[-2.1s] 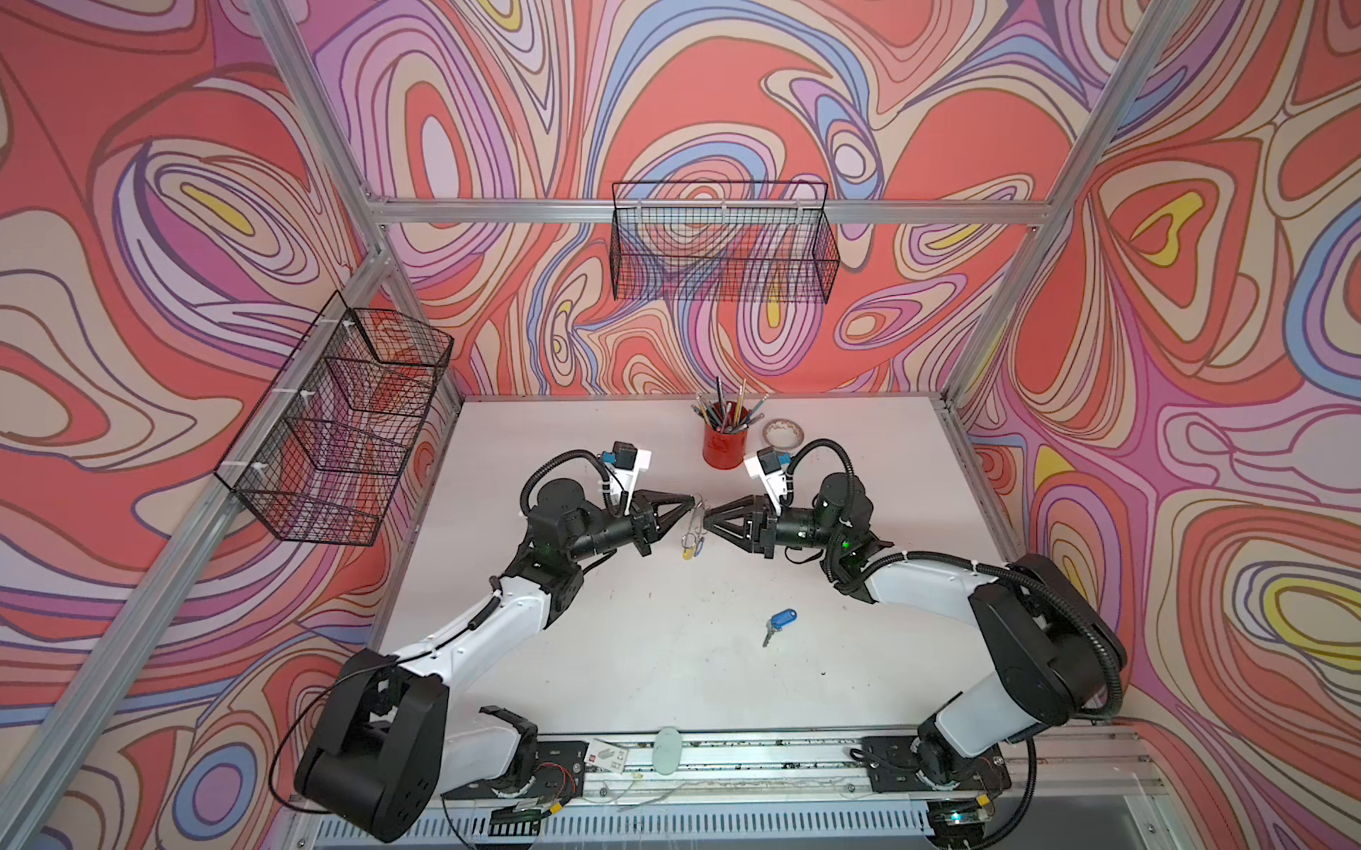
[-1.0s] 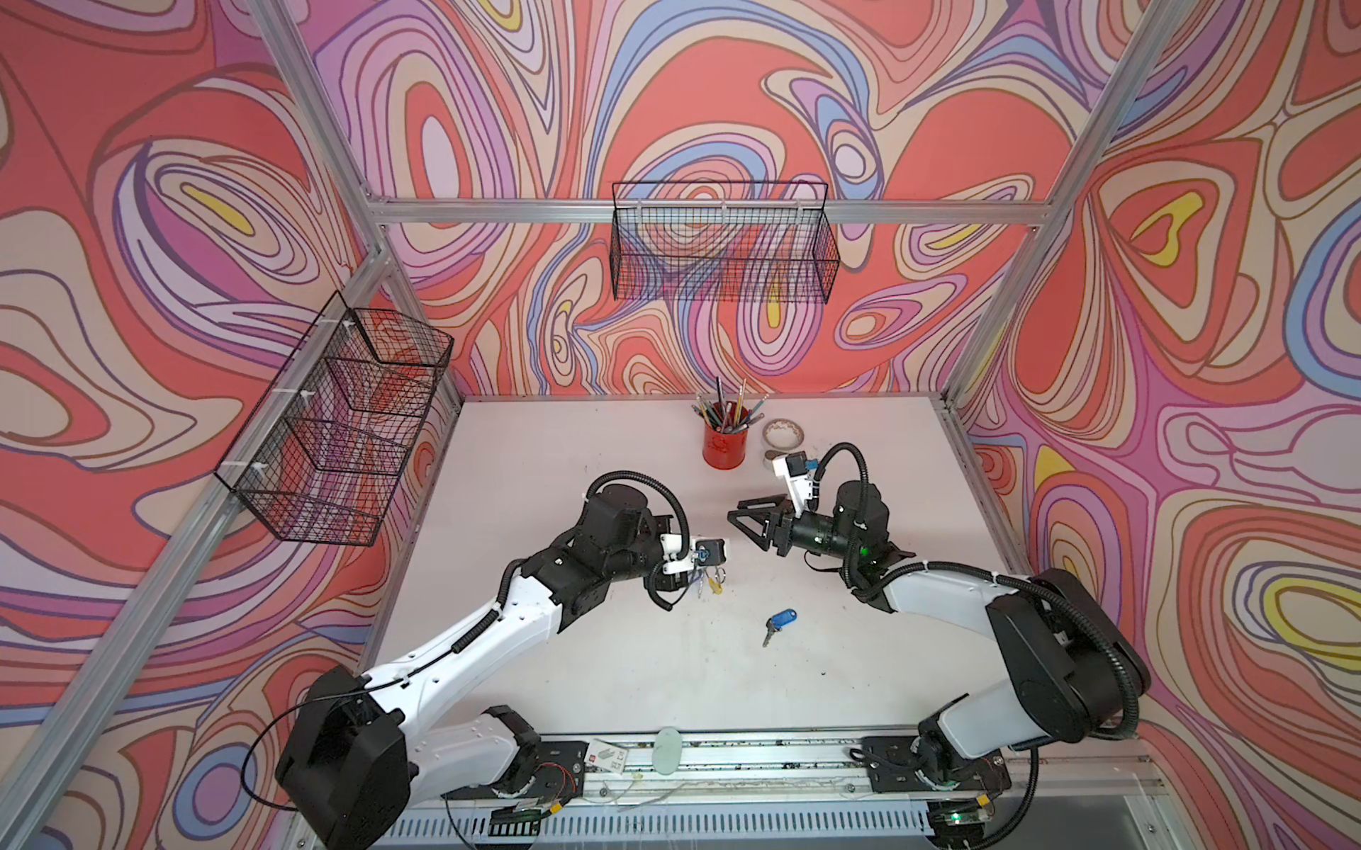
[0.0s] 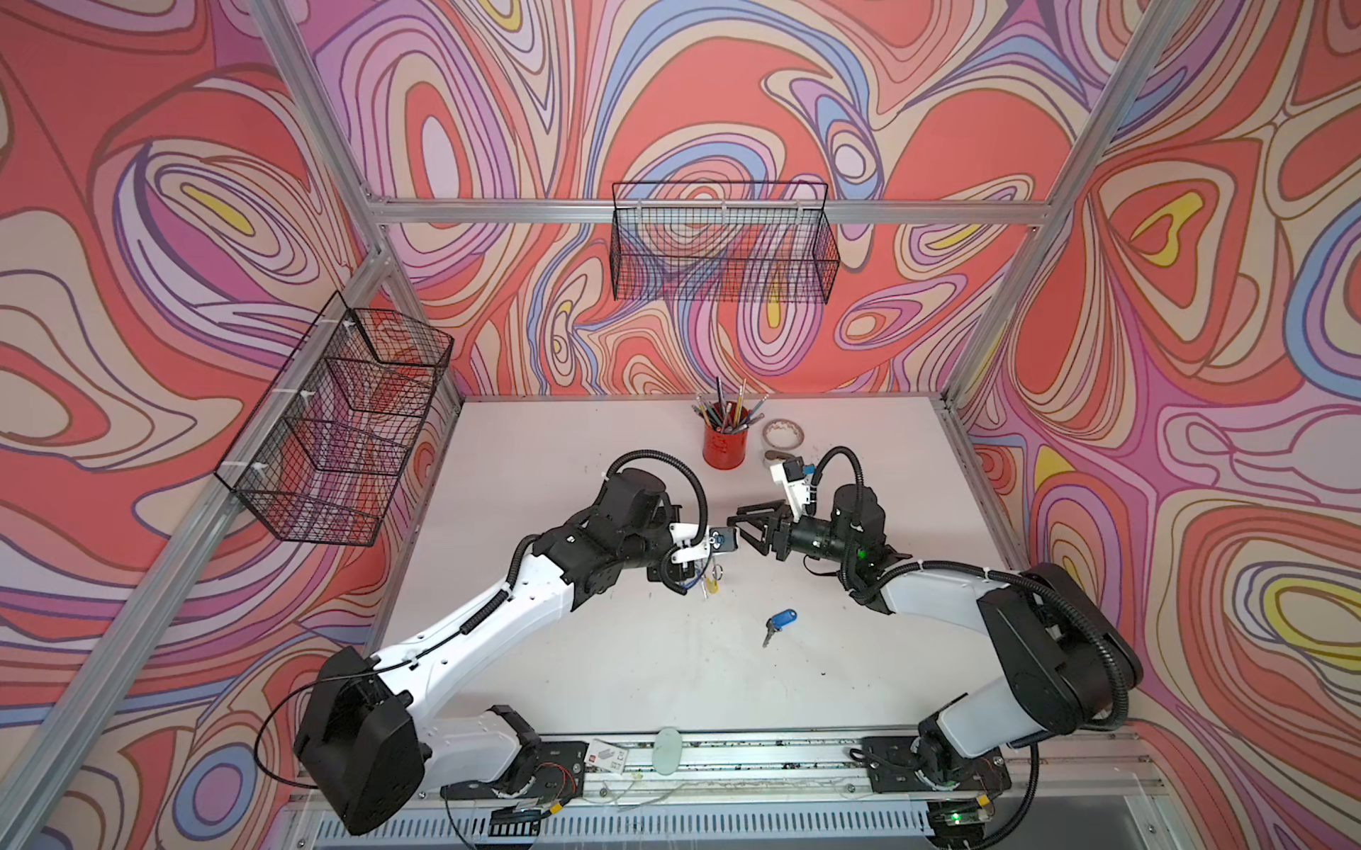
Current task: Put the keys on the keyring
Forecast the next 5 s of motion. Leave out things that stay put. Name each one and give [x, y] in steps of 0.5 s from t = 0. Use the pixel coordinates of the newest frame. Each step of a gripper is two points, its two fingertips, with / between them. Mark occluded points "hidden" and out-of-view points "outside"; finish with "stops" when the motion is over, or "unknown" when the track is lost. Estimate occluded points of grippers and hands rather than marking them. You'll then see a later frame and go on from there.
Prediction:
metal keyring with yellow and blue tags: [712, 569] [715, 552] [715, 540] [708, 542] [699, 552] [689, 563] stops
robot's left gripper: [710, 540]/[710, 541] [711, 528]/[712, 529] [708, 502]/[709, 503] [706, 503]/[706, 503] [677, 522]/[678, 523] [676, 532]/[677, 533] stops
robot's right gripper: [728, 521]/[737, 512] [732, 523]/[741, 516] [732, 521]/[742, 515] [734, 524]/[747, 519] [749, 567]/[767, 567] [764, 625]/[783, 620] [770, 624]/[783, 620] stops

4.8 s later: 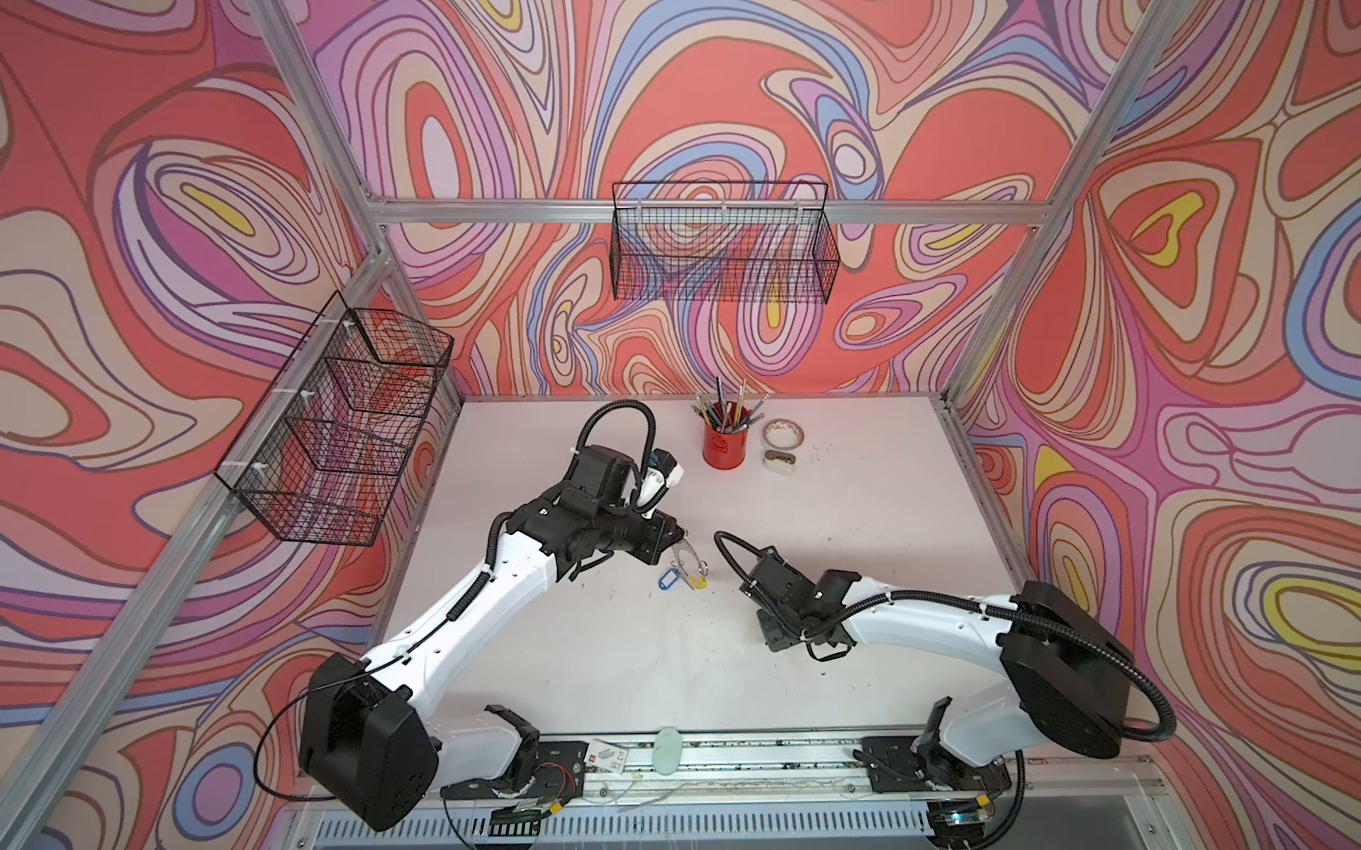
blue-headed key: hidden hidden hidden hidden hidden hidden [760, 555] [741, 538] [729, 543] [717, 548] [710, 554]
robot's right gripper: [776, 623]/[789, 619] [778, 623]/[787, 620] [779, 627]/[785, 624] [784, 621]/[784, 621] [779, 608]/[779, 608] [773, 573]/[773, 573] [760, 541]/[760, 541] [745, 527]/[745, 527] [727, 542]/[727, 542] [718, 545]/[718, 545] [709, 542]/[709, 542]

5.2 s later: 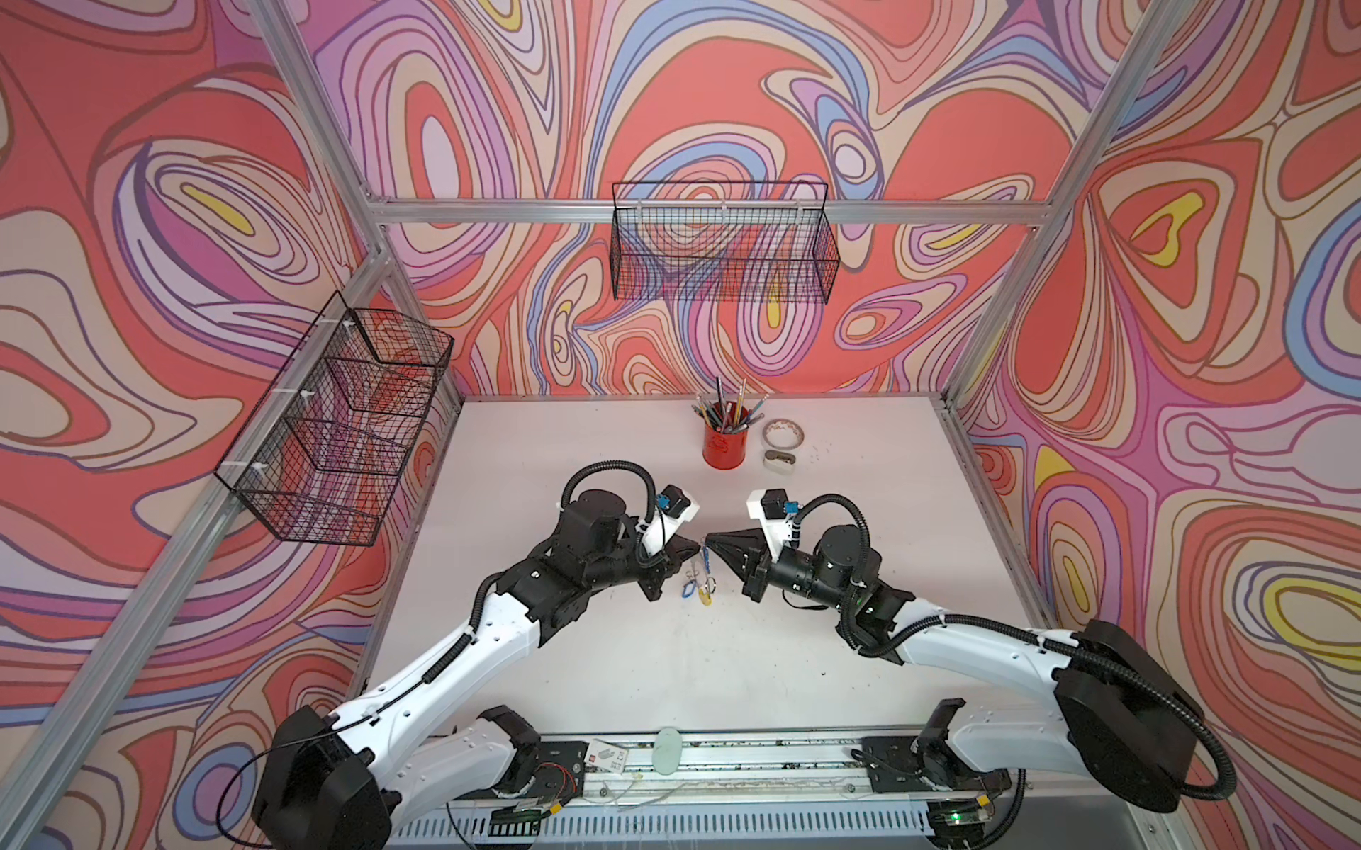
metal keyring with yellow and blue tags: [700, 576] [702, 578] [702, 574] [702, 575] [700, 576] [700, 578] [700, 575] [699, 573] [701, 568] [717, 548] [727, 550]
robot's left gripper: [698, 548]/[699, 549] [699, 548]/[699, 549] [696, 545]/[697, 546] [695, 545]/[696, 545] [697, 547]/[697, 548] [697, 548]/[697, 549] [695, 545]/[695, 546] [690, 546]/[691, 546] [694, 538]/[695, 539] [708, 521]/[709, 522] [719, 523]/[720, 524]
robot's right gripper: [707, 539]/[707, 539] [707, 537]/[707, 537] [712, 533]/[712, 533] [708, 544]/[708, 544] [706, 543]/[706, 543] [705, 543]/[705, 543] [704, 539]/[704, 539] [699, 541]/[699, 541] [702, 536]/[702, 536] [749, 527]/[760, 525] [769, 484]/[783, 480]

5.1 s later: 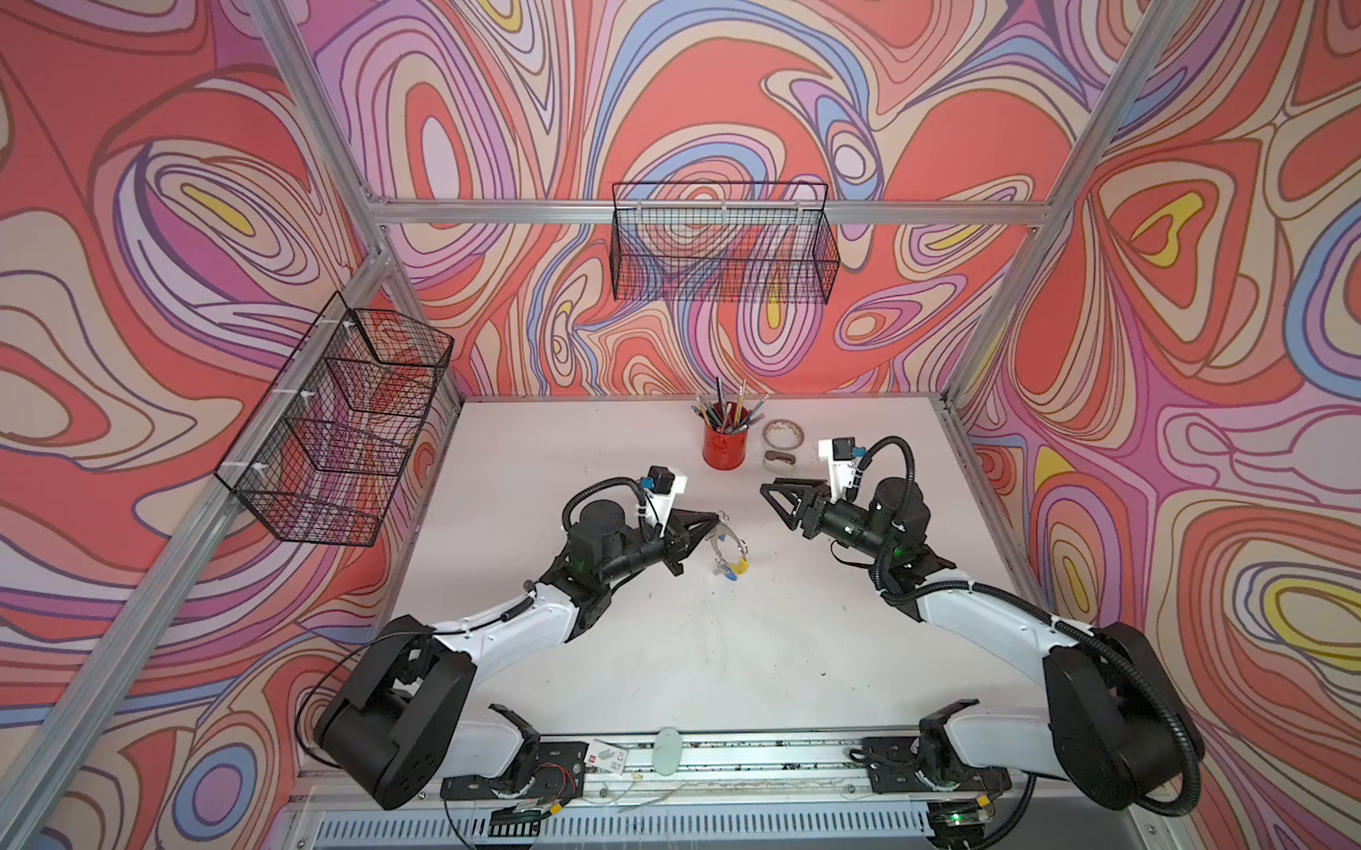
blue-headed key: [721, 542] [734, 531] [725, 525] [729, 521] [746, 525] [732, 523] [733, 524] [732, 530] [731, 537] stops
robot's left gripper: [717, 518]/[718, 518] [725, 508]/[725, 509] [726, 505]/[727, 505] [726, 503]/[726, 504] [727, 504]/[727, 504] [727, 504]/[727, 504] [725, 503]/[726, 504] [711, 504]/[717, 510] [690, 513]/[699, 532] [718, 520]/[721, 535] [722, 522]/[723, 530]
robot's right gripper: [762, 487]/[774, 482] [741, 497]/[748, 491] [736, 501]/[741, 495] [742, 496]/[748, 491] [740, 494]/[746, 488] [729, 504]/[732, 500] [728, 503]/[728, 503] [724, 505]/[724, 505] [729, 520]/[729, 520] [726, 526]/[726, 526] [725, 530]/[725, 530]

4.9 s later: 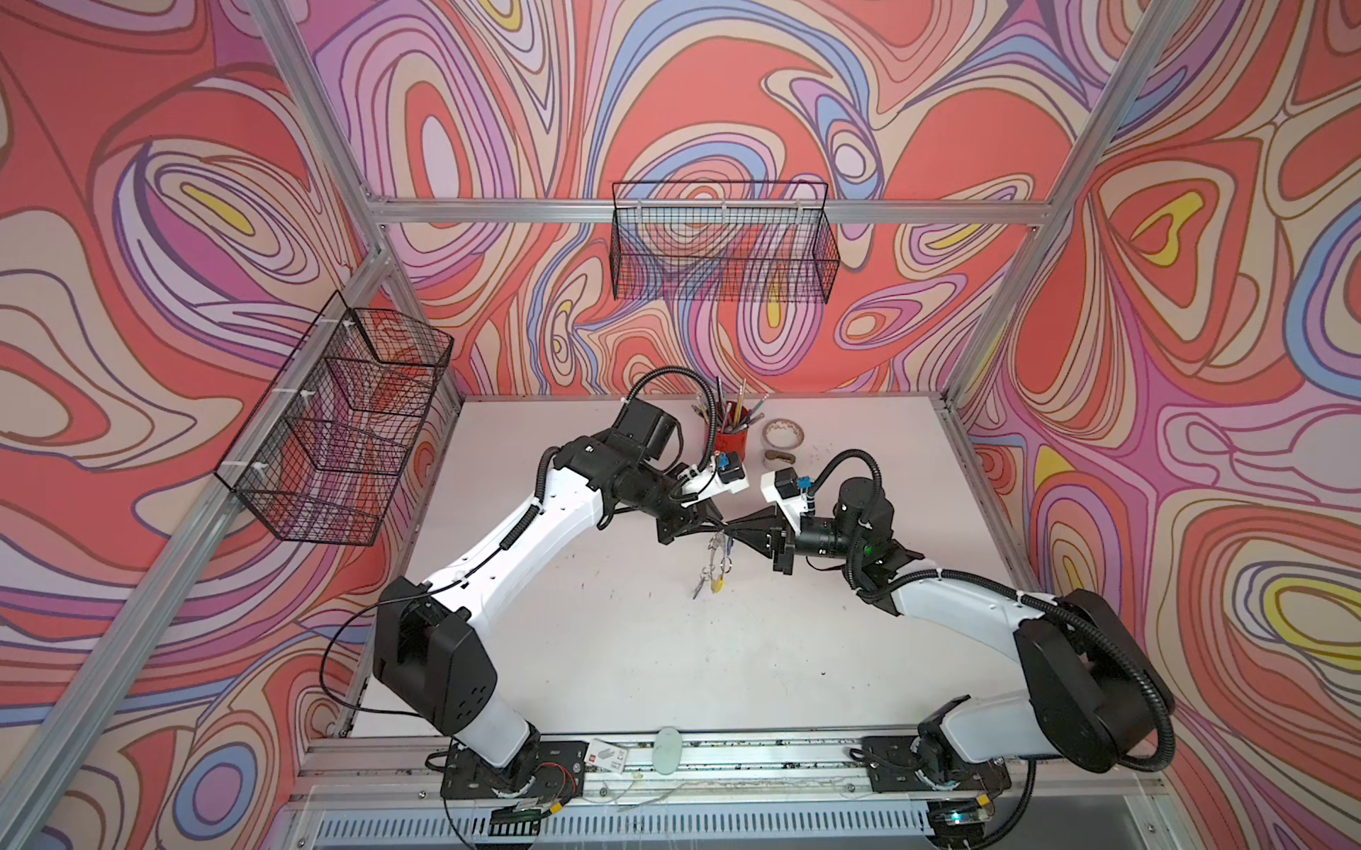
metal keyring with yellow and blue tags: [717, 563] [725, 559] [721, 555] [721, 565] [730, 558] [732, 555] [725, 546] [726, 535] [726, 533] [725, 531] [730, 515]
blue-headed key: [727, 546] [727, 546] [727, 544] [723, 548] [740, 551] [738, 532] [734, 521] [737, 527] [737, 528] [734, 525] [730, 512]
robot's left gripper: [721, 521]/[723, 530] [721, 531]/[722, 532] [713, 532]/[713, 533] [716, 534]/[717, 535] [723, 524]/[724, 525] [721, 520]/[721, 521] [718, 515]/[718, 515] [719, 509]/[720, 509] [718, 507]/[719, 508] [716, 505]/[717, 505] [727, 482]/[727, 483]

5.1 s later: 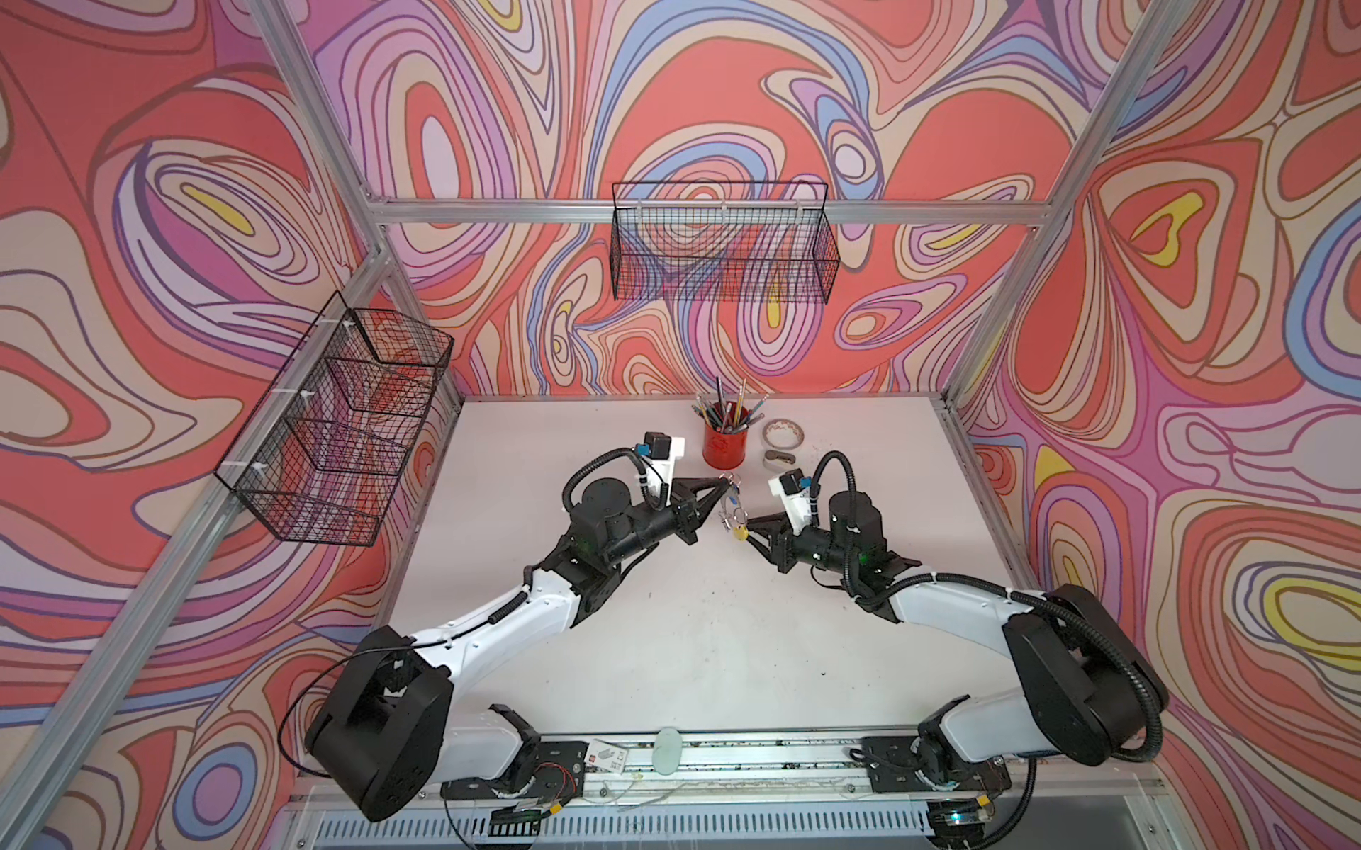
robot's right gripper: [740, 529]/[747, 524] [767, 477]/[781, 473] [741, 480]/[746, 474] [740, 483]/[743, 478] [740, 484]/[743, 478] [742, 481]/[746, 475] [735, 482]/[739, 478] [733, 486]/[734, 485] stops

